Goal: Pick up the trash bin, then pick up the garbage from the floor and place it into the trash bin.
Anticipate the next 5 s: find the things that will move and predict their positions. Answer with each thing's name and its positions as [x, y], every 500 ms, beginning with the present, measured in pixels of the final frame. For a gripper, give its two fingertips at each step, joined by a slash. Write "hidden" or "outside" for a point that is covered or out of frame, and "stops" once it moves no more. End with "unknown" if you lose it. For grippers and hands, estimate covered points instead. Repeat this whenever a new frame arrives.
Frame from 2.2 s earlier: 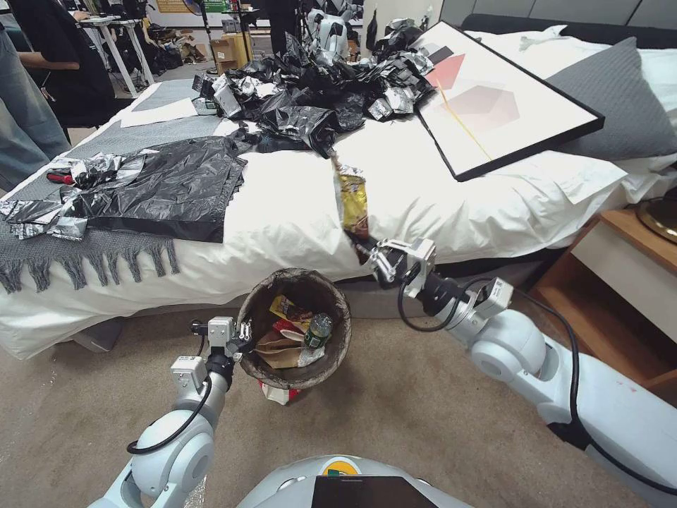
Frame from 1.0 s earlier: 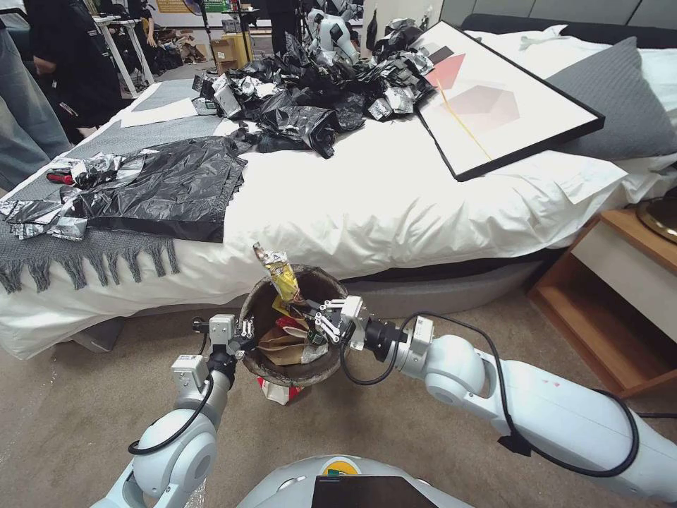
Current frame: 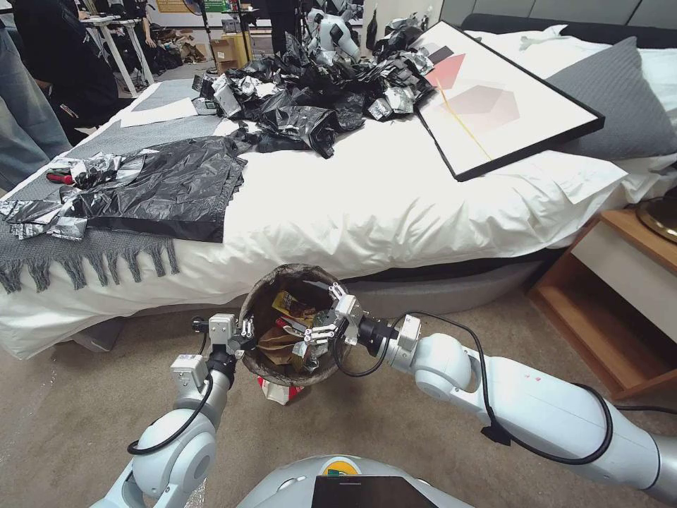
red and white paper carton: [280, 383] [280, 383] [280, 383] [280, 383] [280, 383] [285, 382] [304, 379] [325, 376] [343, 375] [353, 375] [362, 375]
robot's right gripper: [305, 285]/[285, 320] [310, 270]/[283, 311] [359, 221]/[322, 248] [456, 227]/[410, 238] [474, 283]/[425, 286] [467, 286]/[418, 290] [465, 286]/[417, 290] [462, 285]/[414, 290] [460, 285]/[412, 290] [456, 286]/[409, 291] [454, 285]/[408, 291]

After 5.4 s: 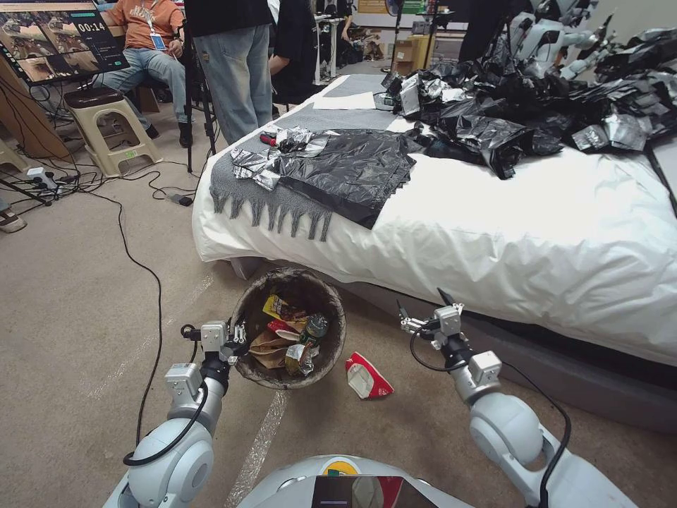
red and white paper carton: [368, 376] [368, 376] [368, 376] [368, 376] [368, 375] [367, 374] [367, 371] [372, 358] [381, 315] [384, 258] [353, 254]
robot's right gripper: [445, 287]/[403, 298] [401, 303]/[372, 320] [386, 324]/[361, 343] [387, 346]/[363, 365] [388, 351]/[364, 370] [378, 361]/[358, 379] [365, 368]/[358, 374] [361, 359]/[361, 359] [374, 303]/[374, 303] [382, 268]/[382, 268] [377, 233]/[377, 233]

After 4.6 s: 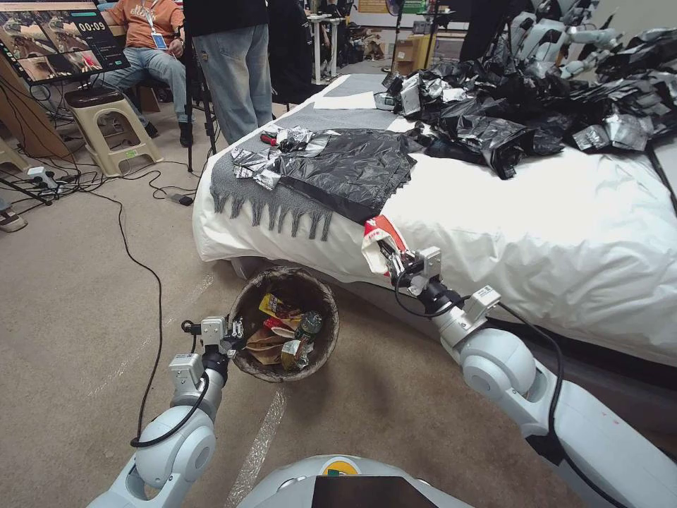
red and white paper carton: [385, 247] [345, 256] [316, 276] [289, 298] [261, 319] [265, 328] [273, 332] [277, 335] [275, 337] stops
robot's right gripper: [382, 259]/[382, 259] [369, 230]/[369, 230] [313, 280]/[313, 280] [271, 303]/[271, 303] [273, 296]/[261, 313] [292, 278]/[263, 313] [307, 258]/[274, 295] [321, 241]/[286, 273] [474, 224]/[423, 233] [483, 273]/[430, 276] [474, 282]/[422, 284]

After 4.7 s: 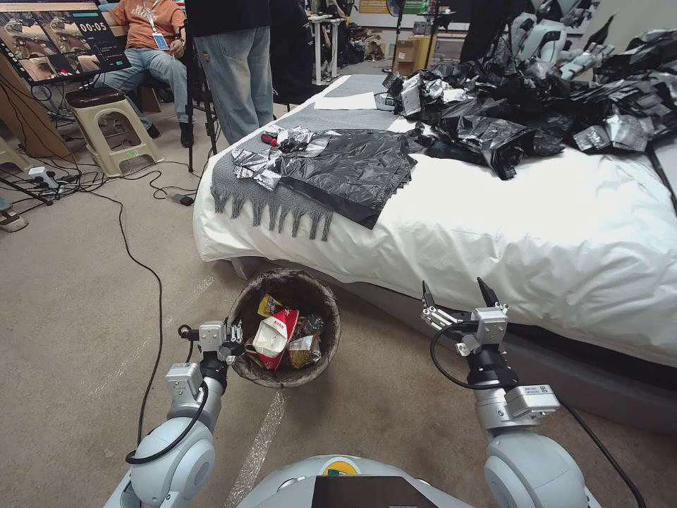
trash bin with dark liner: [285, 328] [285, 329] [284, 329] [284, 328] [284, 327] [284, 327] [287, 331] [292, 339] [297, 348] [301, 355] [301, 360]
yellow foil snack wrapper: [304, 351] [304, 352] [303, 352] [304, 351] [304, 350] [304, 350] [307, 353] [315, 358] [322, 362] [326, 366] [326, 369]
red and white paper carton: [274, 340] [274, 341] [273, 340] [274, 339] [275, 338] [274, 338] [277, 343] [286, 350] [294, 357] [300, 364] [300, 367]
robot's left gripper: [240, 309]/[242, 309] [240, 311]/[242, 311] [238, 311]/[240, 311] [239, 310]/[241, 310] [239, 309]/[241, 309] [238, 309]/[240, 309] [242, 308]/[244, 308] [258, 315]/[260, 315] [264, 329]/[266, 329] [265, 337]/[266, 337] [267, 343]/[269, 343]
robot's right gripper: [477, 280]/[426, 283] [471, 282]/[420, 285] [465, 282]/[415, 285] [465, 281]/[415, 283] [464, 280]/[414, 283] [464, 280]/[414, 283] [464, 281]/[414, 283] [466, 281]/[416, 282] [464, 282]/[415, 282] [461, 283]/[412, 283] [457, 284]/[409, 284]

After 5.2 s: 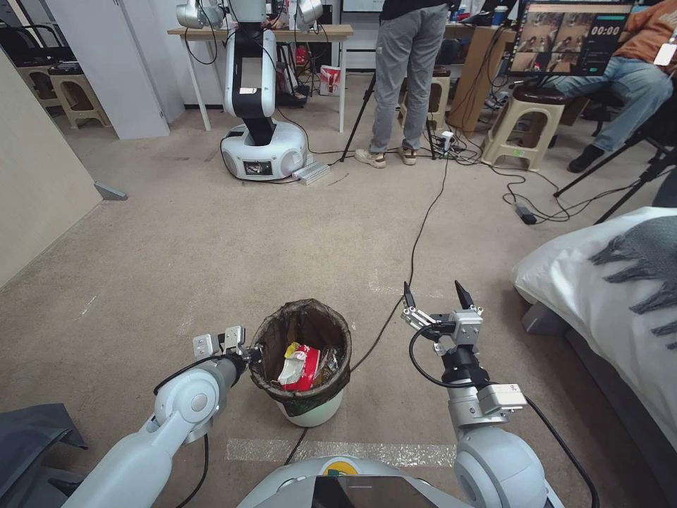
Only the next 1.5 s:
robot's left gripper: [266, 343]/[268, 342] [261, 345]/[272, 342] [249, 323]/[284, 316] [201, 277]/[247, 275]
robot's right gripper: [455, 283]/[407, 284] [454, 284]/[406, 284] [450, 287]/[402, 287] [478, 284]/[427, 281]

